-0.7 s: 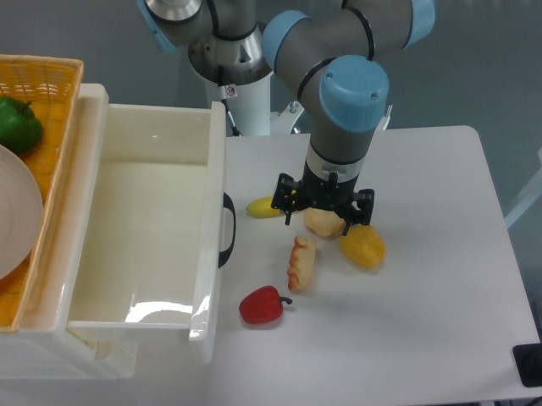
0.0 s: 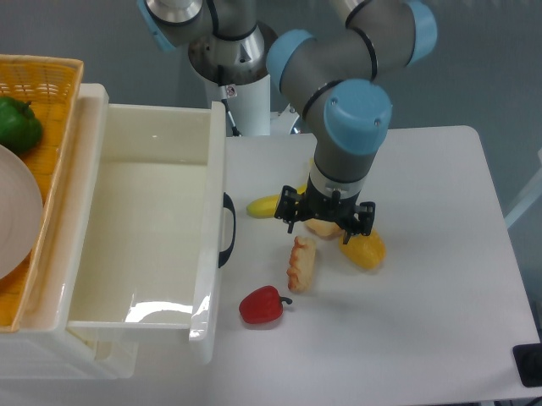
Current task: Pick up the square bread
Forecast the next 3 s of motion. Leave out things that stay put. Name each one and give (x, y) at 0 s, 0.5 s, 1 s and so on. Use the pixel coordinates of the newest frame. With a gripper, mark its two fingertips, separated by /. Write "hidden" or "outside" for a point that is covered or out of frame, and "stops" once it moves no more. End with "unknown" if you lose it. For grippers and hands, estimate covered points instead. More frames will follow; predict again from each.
toasted square bread slice: (302, 264) (302, 264) (302, 264) (302, 264) (303, 264) (308, 267) (313, 269)
gripper: (344, 238)/(293, 228) (341, 255)/(294, 244) (336, 261)/(292, 251) (328, 267)/(286, 257) (321, 267)/(292, 259) (316, 267)/(298, 263) (324, 271)/(305, 266)

